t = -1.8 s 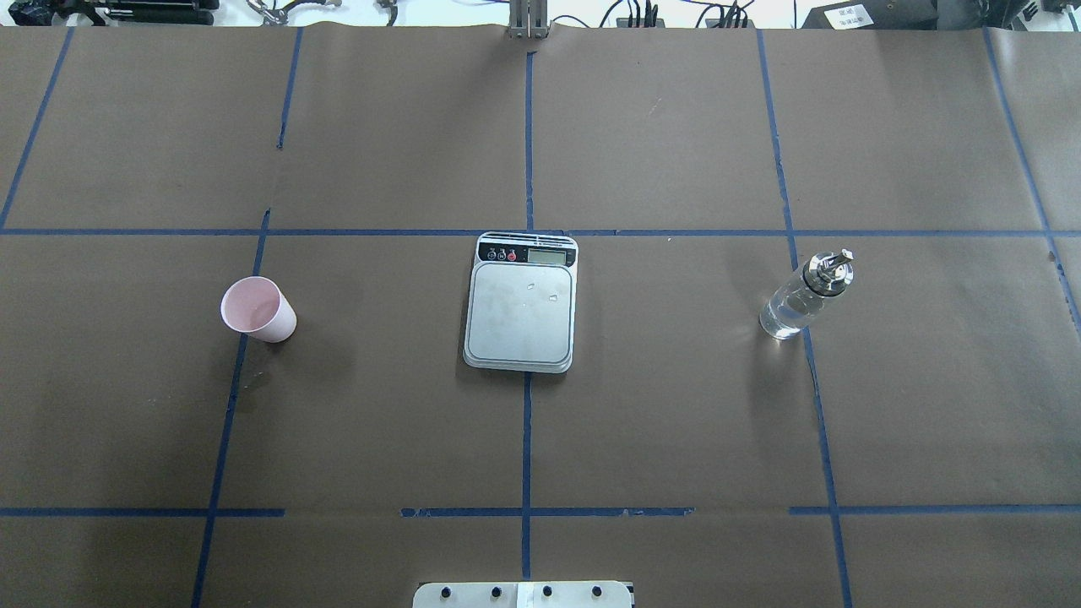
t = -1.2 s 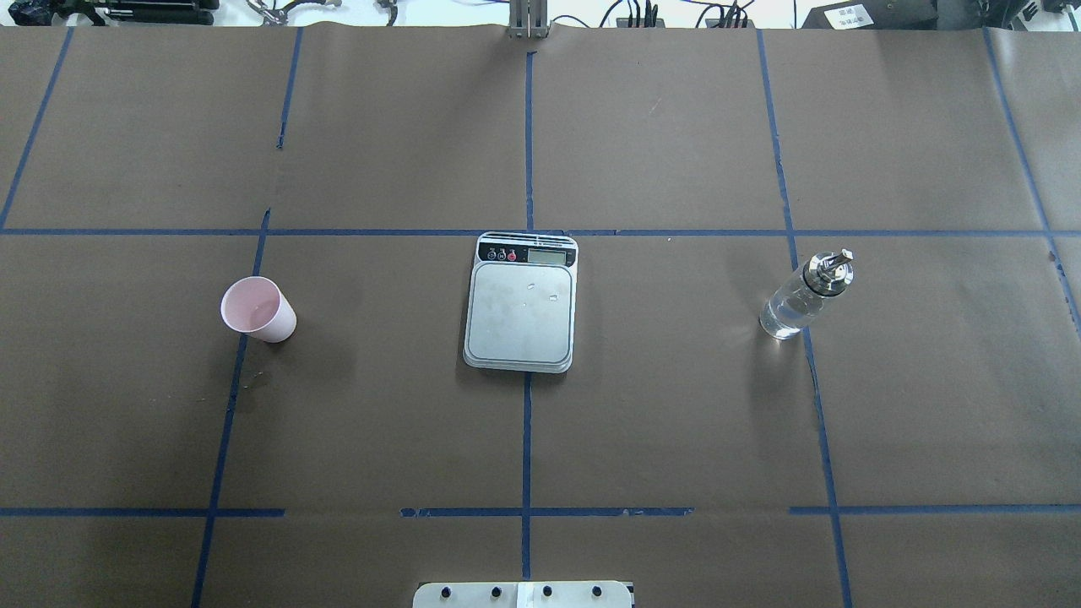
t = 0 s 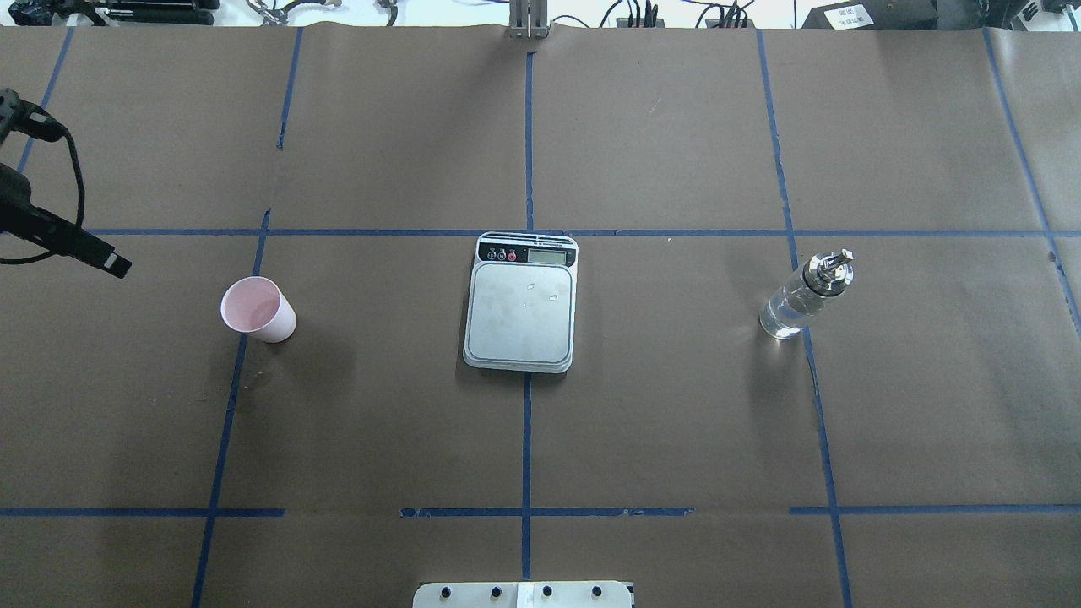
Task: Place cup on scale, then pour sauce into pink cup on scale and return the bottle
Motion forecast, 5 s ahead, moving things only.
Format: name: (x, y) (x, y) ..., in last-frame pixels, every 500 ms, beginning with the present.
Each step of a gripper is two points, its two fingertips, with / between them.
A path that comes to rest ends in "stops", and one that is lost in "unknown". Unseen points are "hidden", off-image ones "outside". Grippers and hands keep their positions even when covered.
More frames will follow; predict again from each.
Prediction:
pink cup: (260, 311) (260, 311) (260, 311) (260, 311) (260, 311) (260, 311) (265, 314) (313, 289) (416, 284) (492, 282) (521, 289)
robot's left gripper: (63, 241)/(111, 264) (166, 287)/(222, 300) (195, 300)/(250, 313) (191, 292)/(243, 304) (201, 293)/(245, 303) (214, 302)/(251, 311) (233, 309)/(250, 313) (276, 299)/(278, 299) (391, 286)/(393, 286) (466, 293)/(469, 293) (492, 292)/(495, 292)

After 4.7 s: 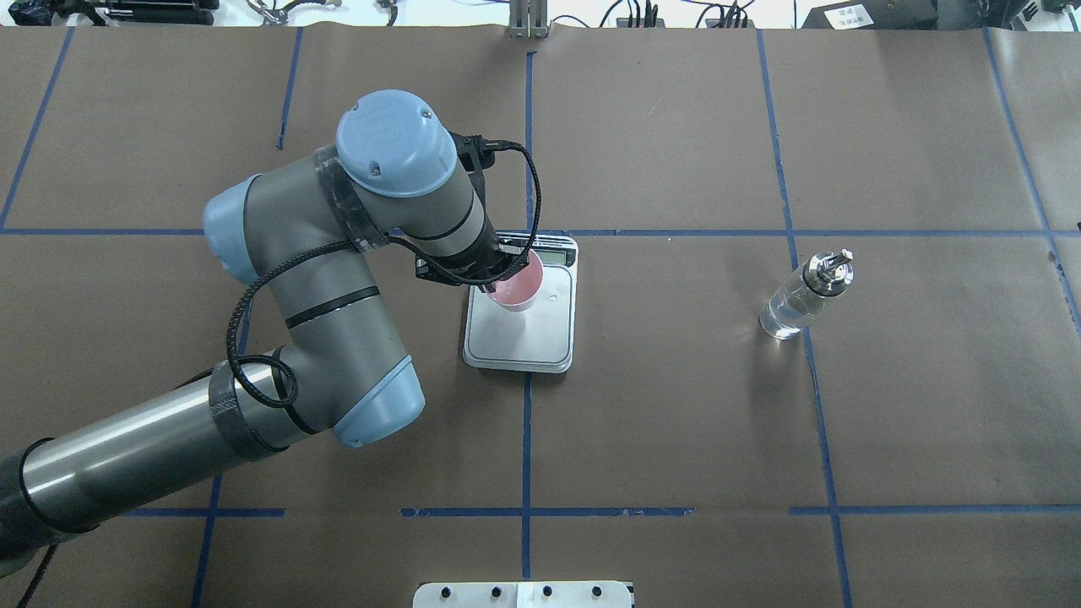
robot's left gripper: (484, 286)/(487, 286) (493, 296)/(496, 296) (490, 302)/(493, 301) (486, 302)/(500, 301) (441, 273)/(489, 269) (368, 199)/(416, 197) (337, 152)/(383, 152) (307, 141)/(352, 145) (261, 144)/(306, 155) (226, 151)/(271, 167) (224, 154)/(270, 170)
robot's right gripper: outside outside (1079, 235)/outside (1079, 235)/outside (1037, 237)/outside (938, 290)/(983, 280) (831, 366)/(880, 352) (780, 375)/(838, 362) (763, 347)/(825, 342) (769, 328)/(831, 327) (772, 314)/(835, 314)

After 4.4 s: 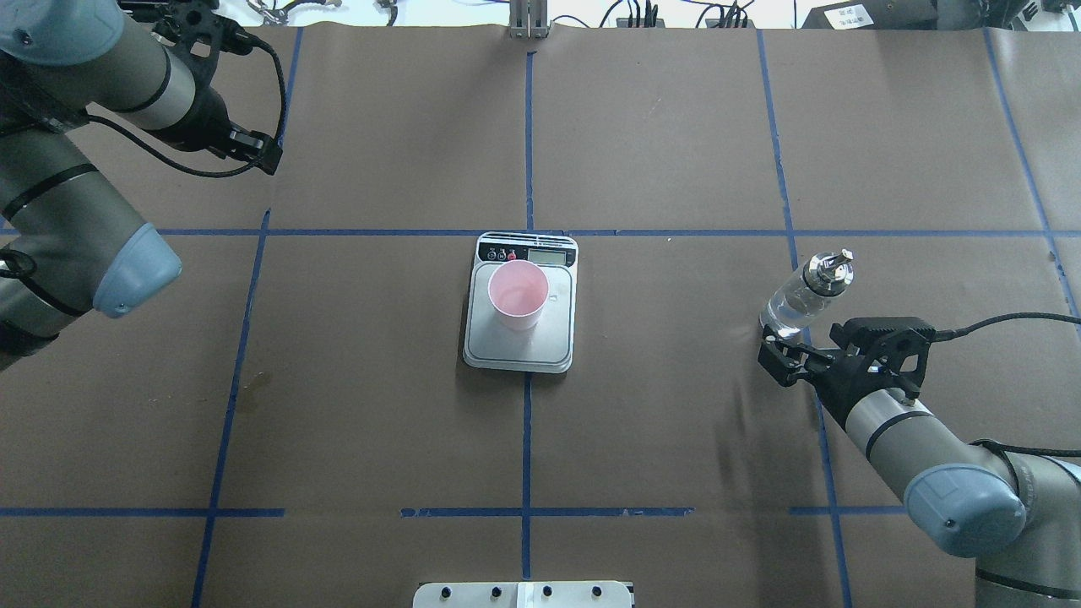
clear glass bottle with metal spout: (804, 297) (804, 297) (804, 297) (804, 297) (804, 297) (804, 297) (804, 296) (800, 286) (778, 268) (751, 253) (719, 247)
robot's right gripper: (767, 330)/(828, 329) (773, 315)/(835, 315) (772, 307)/(835, 307) (763, 306)/(826, 306) (765, 306)/(827, 306) (769, 297)/(831, 297) (759, 288)/(814, 287) (761, 277)/(806, 274) (750, 260)/(795, 255) (712, 249)/(758, 242) (685, 247)/(732, 238)

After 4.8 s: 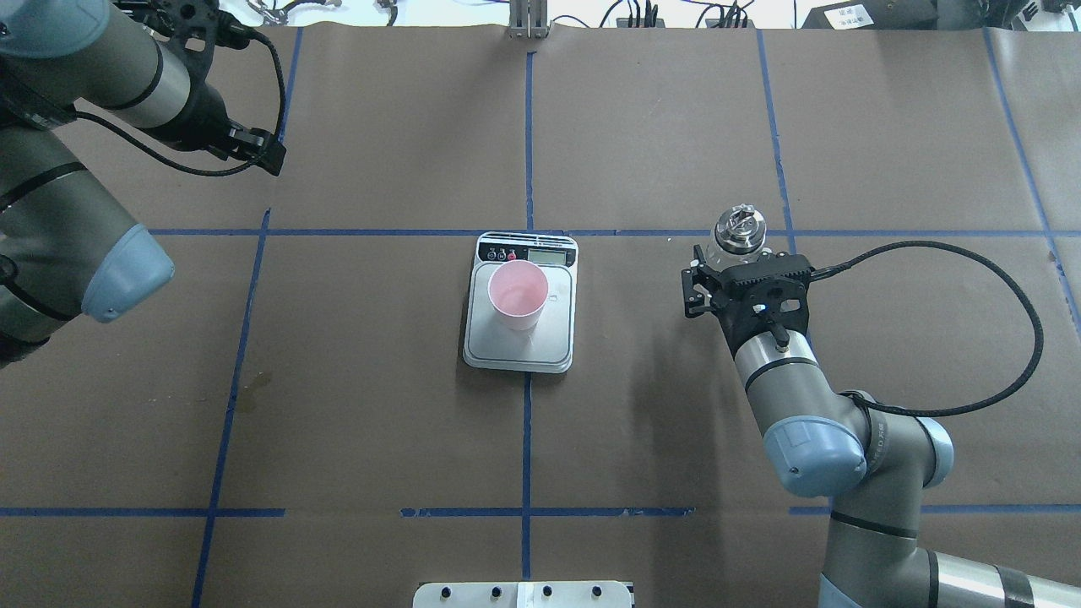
clear glass bottle with metal spout: (731, 247) (693, 247) (655, 247) (629, 245) (638, 254) (642, 258) (641, 255) (641, 248) (644, 238) (647, 227) (647, 222)
robot's right gripper: (698, 248)/(745, 240) (657, 248)/(704, 236) (633, 257)/(676, 239) (628, 251)/(666, 228) (643, 253)/(674, 228) (644, 256)/(669, 229) (644, 250)/(664, 223) (648, 243)/(662, 214) (654, 232)/(661, 202) (660, 220)/(663, 189) (663, 215)/(662, 184)

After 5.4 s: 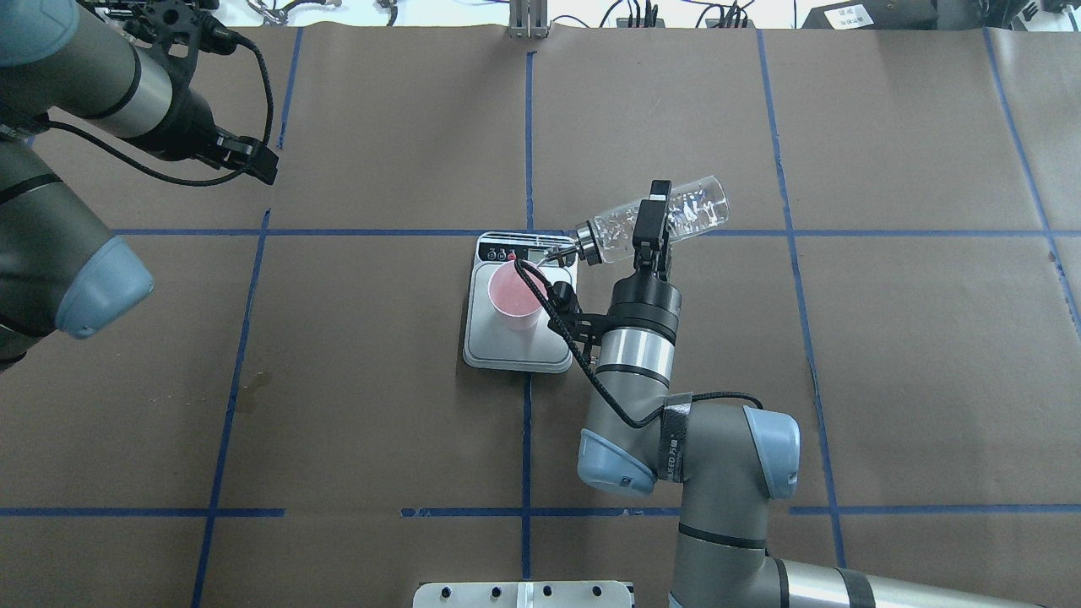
clear glass bottle with metal spout: (649, 221) (649, 220) (649, 219) (649, 218) (651, 231) (643, 240) (637, 248) (705, 261) (779, 277) (795, 281) (809, 285)
robot's right gripper: (665, 213)/(662, 183) (665, 211)/(662, 180) (663, 208)/(661, 177) (659, 211)/(663, 180) (658, 224)/(669, 193) (643, 234)/(667, 205) (624, 243)/(664, 220) (664, 252)/(713, 240) (730, 263)/(777, 259) (759, 273)/(805, 270) (775, 275)/(819, 272)

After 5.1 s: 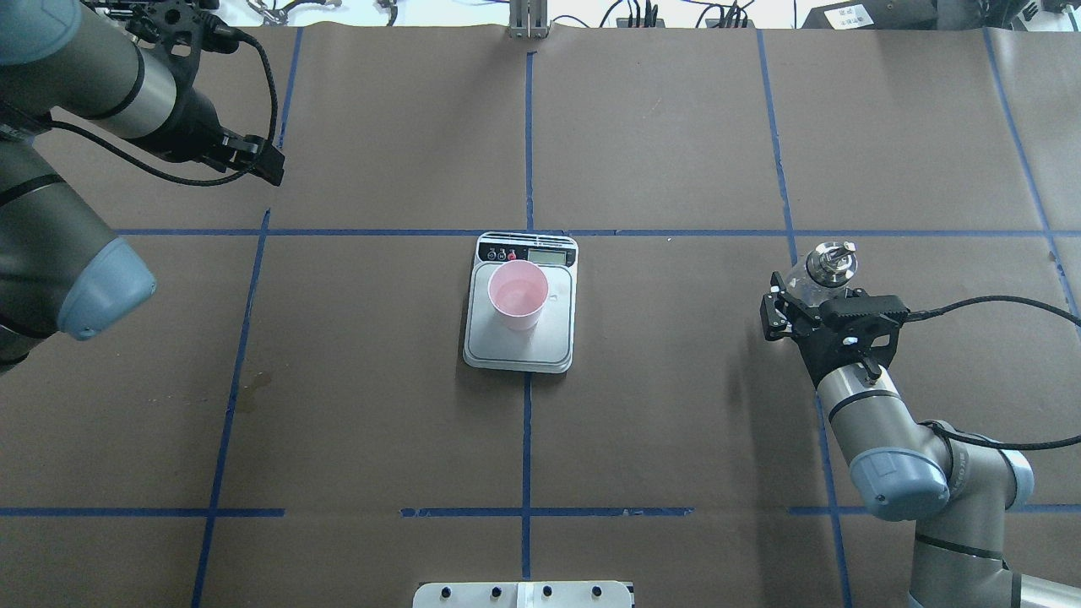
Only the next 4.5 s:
robot's right gripper: (776, 276)/(821, 273) (780, 278)/(824, 276) (780, 280)/(824, 278) (772, 286)/(835, 284) (777, 288)/(840, 286) (770, 301)/(833, 298) (785, 329)/(849, 322) (821, 356)/(886, 347) (863, 380)/(929, 368) (901, 359)/(967, 347)

